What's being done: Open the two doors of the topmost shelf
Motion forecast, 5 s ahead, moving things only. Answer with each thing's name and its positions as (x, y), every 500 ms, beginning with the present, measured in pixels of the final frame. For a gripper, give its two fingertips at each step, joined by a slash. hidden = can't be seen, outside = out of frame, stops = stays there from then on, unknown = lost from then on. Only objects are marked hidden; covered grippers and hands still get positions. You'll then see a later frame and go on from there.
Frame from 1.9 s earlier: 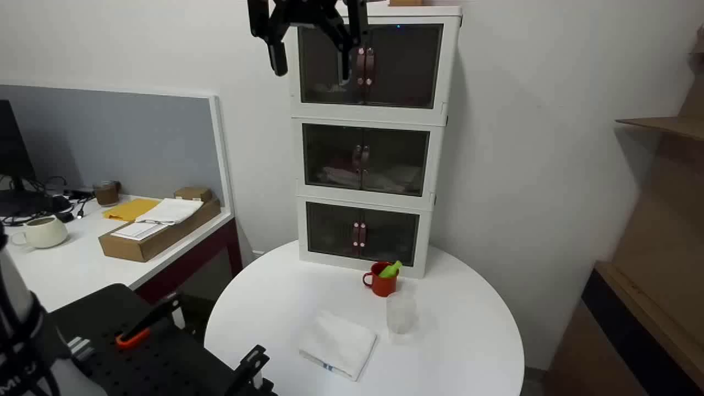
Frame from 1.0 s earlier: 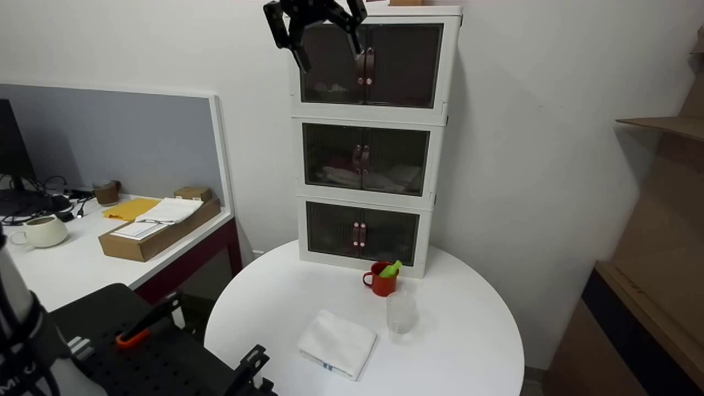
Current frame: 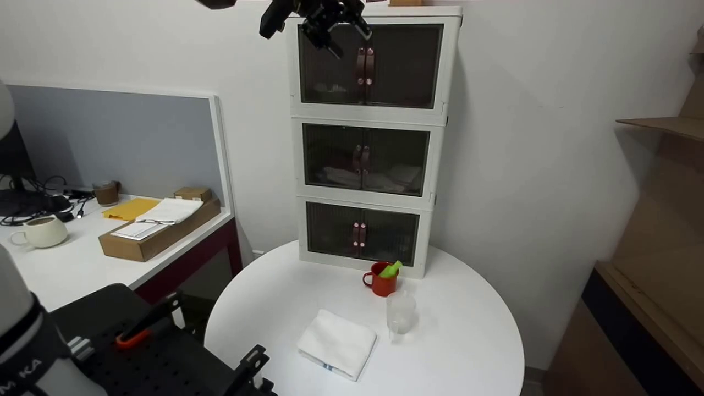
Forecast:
gripper: (367, 36)/(343, 54) (364, 55)/(345, 64) (364, 75)/(350, 76) (365, 73)/(351, 74) (361, 59)/(352, 62) (353, 59)/(344, 59) (369, 63)/(357, 61) (374, 62)/(360, 59) (364, 74)/(349, 71) (365, 74)/(357, 73) (361, 70)/(360, 70)

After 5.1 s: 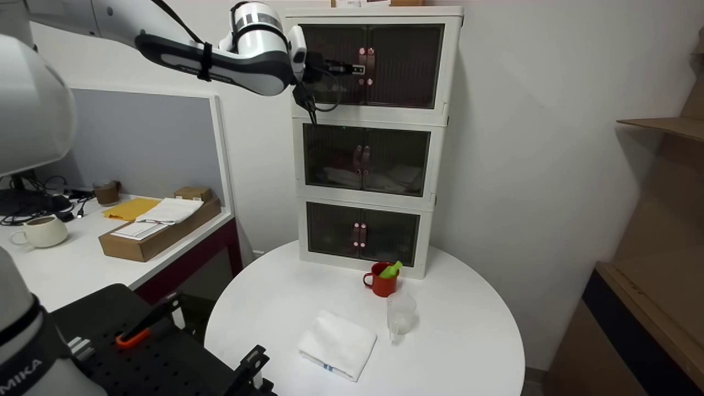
gripper: (361, 70)/(360, 70) (356, 72)/(355, 72) (347, 76)/(344, 76) (341, 80)/(332, 79) (347, 68)/(334, 60) (347, 68)/(336, 52) (352, 52)/(354, 27) (361, 11)/outside (364, 10)/outside (347, 32)/(359, 5) (330, 39)/(343, 18)

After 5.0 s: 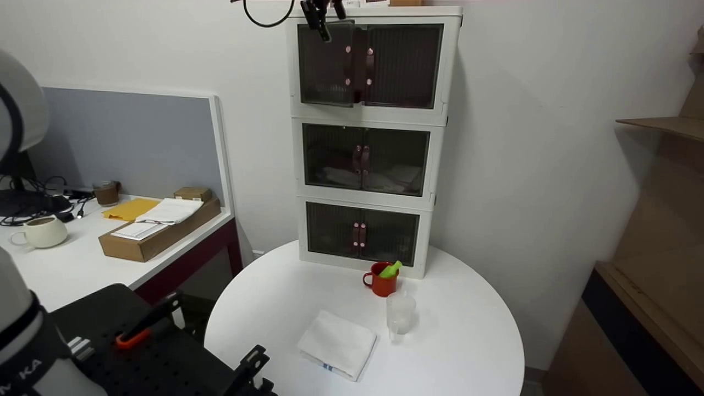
translucent cabinet door with brown handle: (327, 64) (327, 64) (327, 64) (327, 64) (327, 64) (326, 64) (327, 64) (326, 64) (319, 63) (307, 62) (294, 61)
gripper: (330, 39)/(343, 18) (333, 52)/(345, 32) (318, 45)/(331, 26) (301, 32)/(316, 15) (335, 37)/(352, 19) (348, 55)/(366, 38) (349, 41)/(365, 21) (347, 34)/(361, 12) (318, 48)/(330, 30) (298, 53)/(310, 36) (292, 50)/(307, 36)

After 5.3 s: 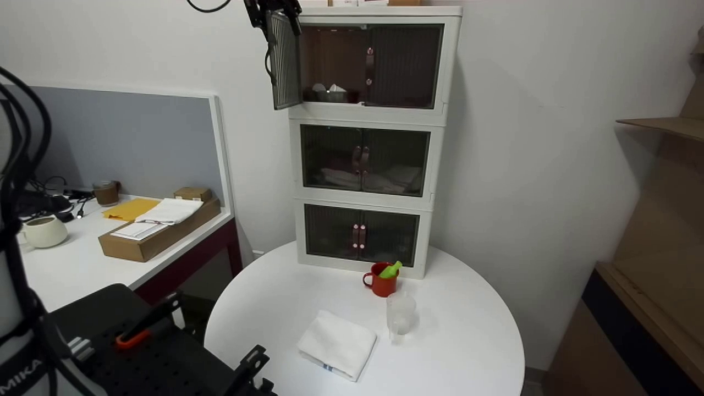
gripper: (277, 44)/(300, 35) (243, 17)/(281, 18) outside outside (391, 45)/(428, 18) (397, 63)/(427, 37) (407, 68)/(425, 42) (397, 96)/(416, 72) (374, 108)/(392, 88) (344, 103)/(359, 92) (337, 76)/(350, 79)

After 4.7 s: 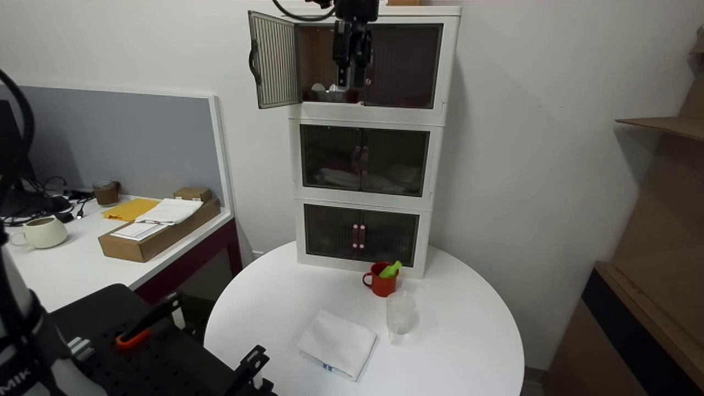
gripper: (345, 91)/(360, 88) (337, 80)/(350, 83) (314, 84)/(313, 88) (300, 51)/(284, 65) (331, 33)/(295, 59) (391, 36)/(345, 70) (409, 45)/(363, 81) (417, 59)/(373, 84) (448, 45)/(405, 64) (427, 75)/(394, 86) (420, 76)/(396, 89)

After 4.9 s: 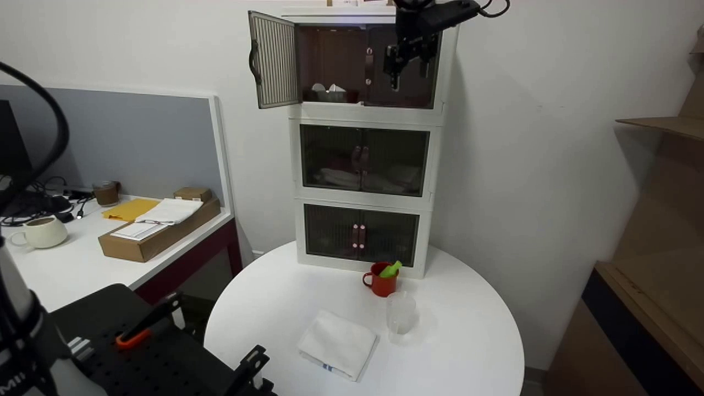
gripper: (423, 77)/(397, 90) (405, 77)/(382, 87) (399, 70)/(378, 80) (388, 62)/(367, 71) (391, 66)/(370, 73) (397, 65)/(375, 72) (394, 70)/(370, 76) (372, 72)/(349, 79) (368, 77)/(346, 84) stops

